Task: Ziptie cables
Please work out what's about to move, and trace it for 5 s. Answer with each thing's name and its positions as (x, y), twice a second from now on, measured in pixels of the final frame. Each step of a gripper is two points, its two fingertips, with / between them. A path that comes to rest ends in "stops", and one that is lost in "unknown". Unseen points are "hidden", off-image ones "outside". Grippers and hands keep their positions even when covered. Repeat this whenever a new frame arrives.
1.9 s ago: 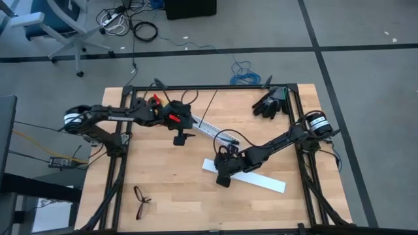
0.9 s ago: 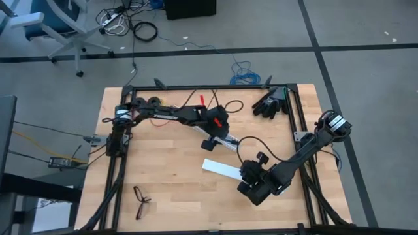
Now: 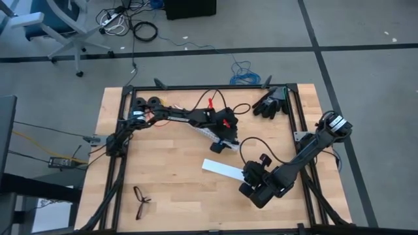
white slotted cable duct: (205, 128) (203, 127) (198, 126) (188, 125) (176, 128) (170, 131) (170, 131) (170, 131) (171, 131) (171, 133) (172, 134)
flat white duct cover: (244, 176) (244, 176) (244, 176) (244, 176) (244, 176) (244, 176) (244, 176) (244, 175) (245, 174) (244, 171) (241, 165)
black zip tie: (207, 109) (205, 108) (200, 107) (190, 106) (176, 108) (171, 109) (171, 109) (171, 109) (172, 109) stops
robot's left gripper: (237, 137)/(231, 148) (233, 138)/(228, 147) (225, 131)/(222, 139) (218, 132)/(216, 139) (206, 130)/(204, 139) (199, 134)/(198, 142) (199, 134)/(198, 142) (199, 134)/(198, 142) (199, 135)/(199, 143) (200, 137)/(199, 145) (201, 140)/(200, 148)
robot's right gripper: (242, 172)/(245, 168) (242, 171)/(245, 167) (234, 167)/(236, 162) (230, 163)/(232, 159) (228, 162)/(230, 158) (212, 159)/(214, 153) (209, 170)/(212, 158) (210, 171)/(212, 161) (210, 169)/(212, 161) (209, 162)/(213, 153) (207, 152)/(211, 143)

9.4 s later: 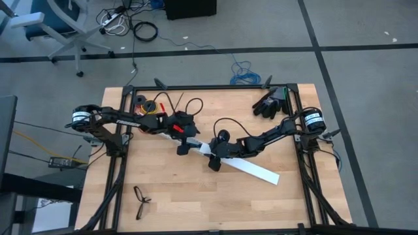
robot's right gripper: (206, 155)/(210, 146) (206, 158)/(210, 148) (204, 156)/(208, 145) (204, 156)/(207, 145) (205, 156)/(208, 146) (206, 150)/(206, 149) (202, 149)/(202, 149) (197, 146)/(197, 146) (197, 147)/(197, 147) (204, 147)/(204, 147) (207, 147)/(207, 147)

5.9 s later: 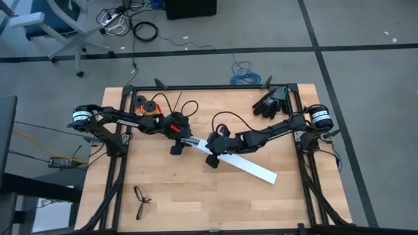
white slotted cable duct: (173, 134) (173, 134) (176, 135) (179, 135) (181, 136) (183, 137) (182, 136) (182, 136) (180, 134) stops
flat white duct cover: (236, 161) (232, 157) (232, 155) (232, 153) (233, 151) (233, 152) (227, 149) stops
robot's left gripper: (193, 137)/(191, 146) (193, 137)/(192, 146) (193, 134)/(192, 144) (190, 128)/(189, 141) (187, 129)/(186, 142) (188, 133)/(187, 142) (188, 133)/(187, 142) (188, 131)/(188, 141) (184, 127)/(184, 139) (180, 127)/(180, 139) (181, 130)/(181, 139)
robot's right gripper: (205, 146)/(205, 146) (201, 146)/(201, 146) (195, 142)/(195, 142) (196, 143)/(196, 143) (199, 145)/(199, 145) (199, 144)/(199, 144) (202, 142)/(202, 142) (197, 140)/(197, 140) stops

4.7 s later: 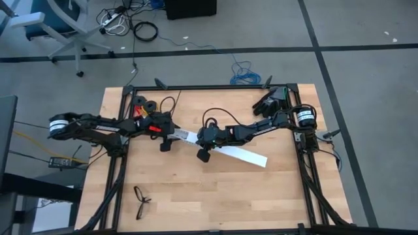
flat white duct cover: (226, 149) (228, 146) (225, 146) (223, 144) (226, 141) (234, 138) (235, 137) (235, 137) (235, 136) stops
black zip tie: (172, 110) (173, 110) (173, 110) (174, 110) (176, 112) (183, 112) (184, 111) (184, 110) (178, 110) (170, 109) (171, 109)
robot's left gripper: (180, 128)/(180, 140) (182, 130)/(182, 138) (182, 130)/(182, 138) (182, 130)/(182, 138) (184, 128)/(185, 136) (194, 134)/(195, 142) (197, 136)/(196, 146) (189, 131)/(189, 142) (190, 126)/(190, 137) stops
robot's right gripper: (196, 143)/(196, 143) (195, 137)/(195, 137) (179, 130)/(179, 130) (193, 139)/(193, 139) (193, 137)/(193, 137) (201, 135)/(201, 135) (204, 137)/(204, 137) (205, 136)/(205, 136) (204, 138)/(204, 138) (204, 140)/(204, 140) (207, 134)/(207, 134)

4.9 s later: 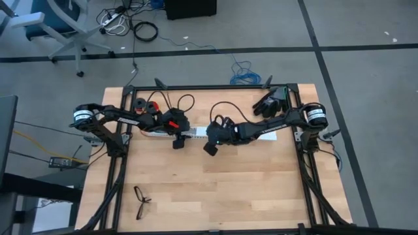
flat white duct cover: (236, 133) (228, 133) (228, 132) (228, 132) (228, 133) (228, 131) (229, 127) stops
black zip tie: (171, 109) (171, 109) (172, 109) (173, 113) (173, 119) (174, 121) (175, 125) (176, 128) stops
robot's left gripper: (191, 129)/(191, 138) (191, 129)/(191, 137) (190, 126)/(191, 139) (183, 125)/(183, 138) (180, 125)/(182, 137) (181, 128)/(182, 137) (183, 128)/(184, 138) (185, 128)/(186, 137) (187, 128)/(188, 137) stops
robot's right gripper: (210, 134)/(210, 134) (191, 133)/(191, 133) (192, 135)/(192, 135) (193, 136)/(193, 136) (193, 136)/(193, 136) (203, 134)/(203, 134) (190, 138)/(190, 138) (207, 128)/(207, 128) (191, 129)/(191, 129) (204, 129)/(204, 129) (204, 129)/(204, 129)

